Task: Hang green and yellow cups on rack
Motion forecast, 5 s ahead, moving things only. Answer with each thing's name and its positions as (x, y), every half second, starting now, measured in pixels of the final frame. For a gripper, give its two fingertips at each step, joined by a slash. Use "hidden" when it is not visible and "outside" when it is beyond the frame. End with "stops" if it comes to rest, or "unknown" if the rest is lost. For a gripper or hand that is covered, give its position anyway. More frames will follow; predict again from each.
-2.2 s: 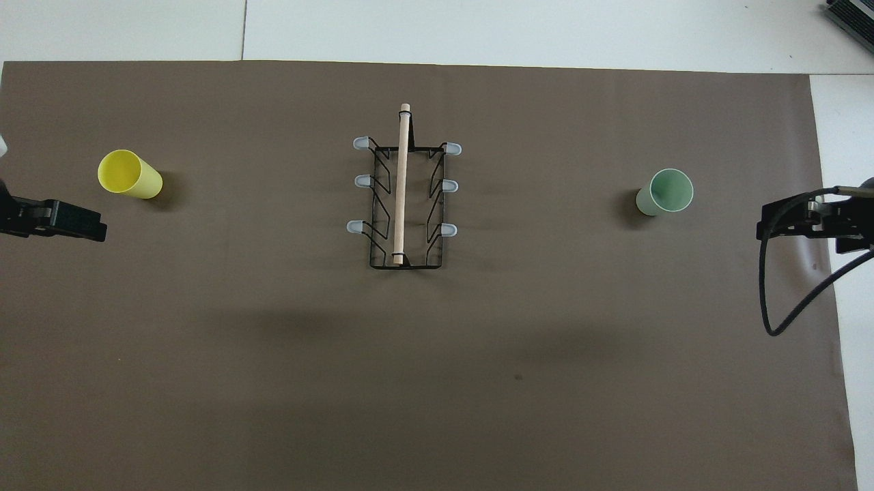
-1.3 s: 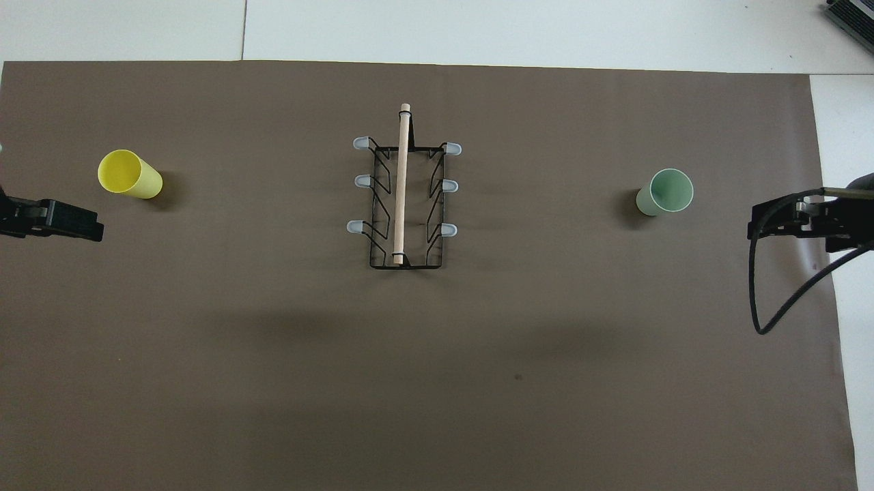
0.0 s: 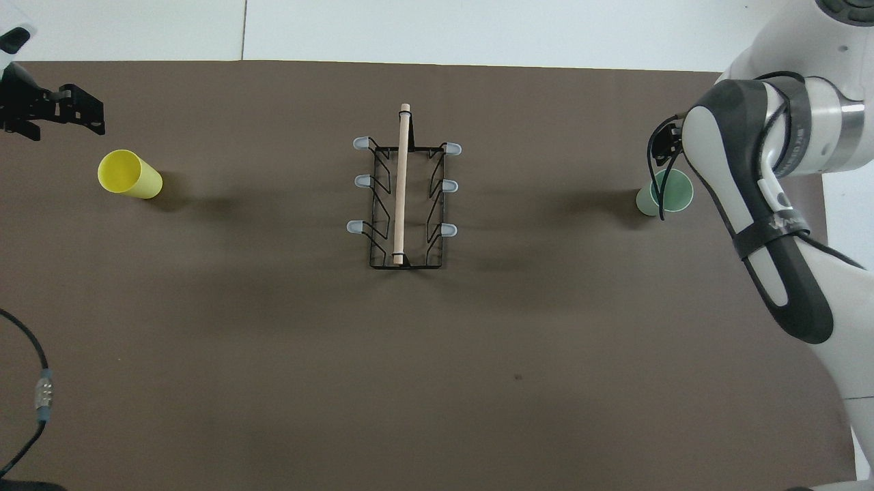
yellow cup: (131, 175) (131, 175) (131, 175) (131, 175) (131, 175) (131, 175) (134, 169) (127, 150) (106, 126) (91, 107) (120, 119)
pale green cup: (665, 192) (665, 192) (665, 192) (665, 192) (665, 192) (667, 191) (661, 189) (625, 175) (588, 170) (555, 167) (537, 163)
robot's left gripper: (99, 124)/(40, 132) (80, 128)/(35, 155) (87, 136)/(70, 179) (96, 144)/(97, 188) (115, 166)/(126, 206) (118, 161)/(138, 198) (134, 149)/(158, 184) (140, 141)/(158, 169) (107, 97)/(128, 133) (93, 82)/(108, 128) (150, 101)/(148, 149)
robot's right gripper: (709, 154)/(656, 166) (667, 149)/(638, 191) (640, 159)/(640, 206) (641, 170)/(657, 215) (651, 169)/(668, 212) (659, 171)/(669, 204) (652, 167)/(649, 201) (641, 157)/(625, 192) (606, 159)/(581, 192) (569, 159)/(540, 189) (535, 150)/(510, 178)

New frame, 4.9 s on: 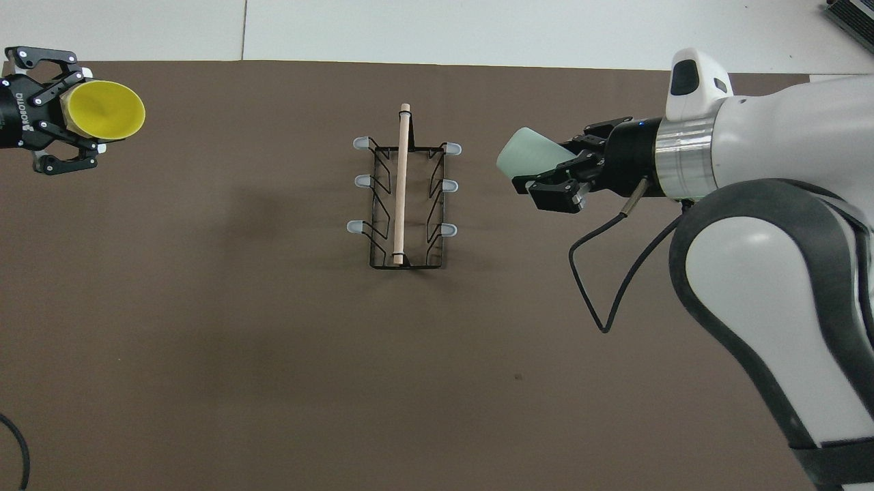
yellow cup: (104, 110) (204, 161) (261, 186) (296, 195) (321, 200) (340, 213) (350, 222) (358, 232) stops
pale green cup: (535, 162) (545, 171) (540, 192) (496, 206) (463, 211) (450, 210) (447, 211) (445, 218) (443, 236) stops
robot's left gripper: (138, 96)/(139, 144) (226, 134)/(212, 175) (283, 165)/(256, 195) (310, 178)/(277, 202) (338, 182)/(304, 203) (360, 201)/(326, 220) (365, 204)/(330, 223) (380, 199)/(331, 225) (371, 180)/(319, 205) (355, 180)/(300, 199) (295, 196)/(235, 202)
robot's right gripper: (538, 150)/(512, 178) (557, 157)/(538, 188) (540, 177)/(522, 209) (494, 189)/(475, 219) (459, 202)/(439, 232) (452, 193)/(432, 223) (450, 192)/(430, 223) (449, 197)/(427, 229) (462, 186)/(432, 227) (531, 157)/(497, 202) (616, 145)/(586, 194)

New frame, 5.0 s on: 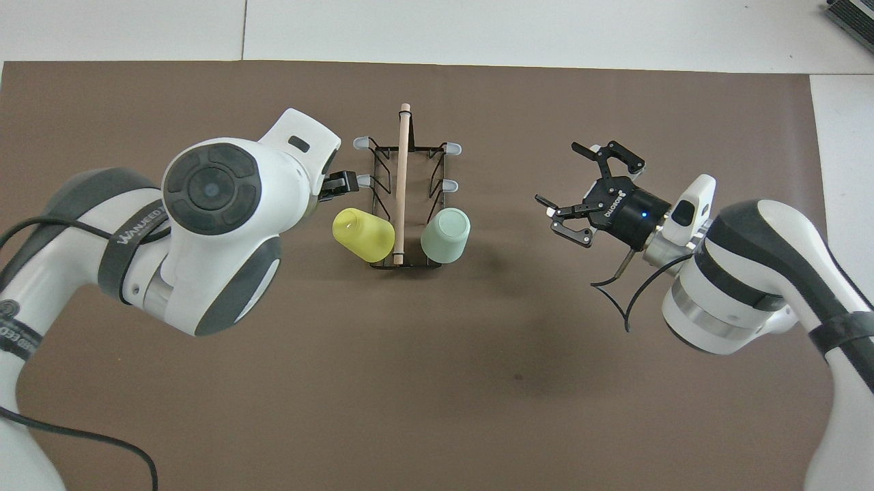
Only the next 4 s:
robot's left gripper: (295, 196)/(235, 202) (205, 206)/(142, 203) (119, 215)/(50, 207) (84, 217)/(8, 210) (79, 226)/(4, 219) (78, 227)/(3, 221) (80, 228)/(5, 224) stops
robot's right gripper: (616, 145)/(586, 194) (669, 130)/(642, 182) (679, 132)/(657, 185) (686, 144)/(655, 194) (702, 185)/(641, 208) (789, 212)/(718, 215) (831, 233)/(758, 230) (812, 240)/(741, 239) (813, 241)/(742, 240)

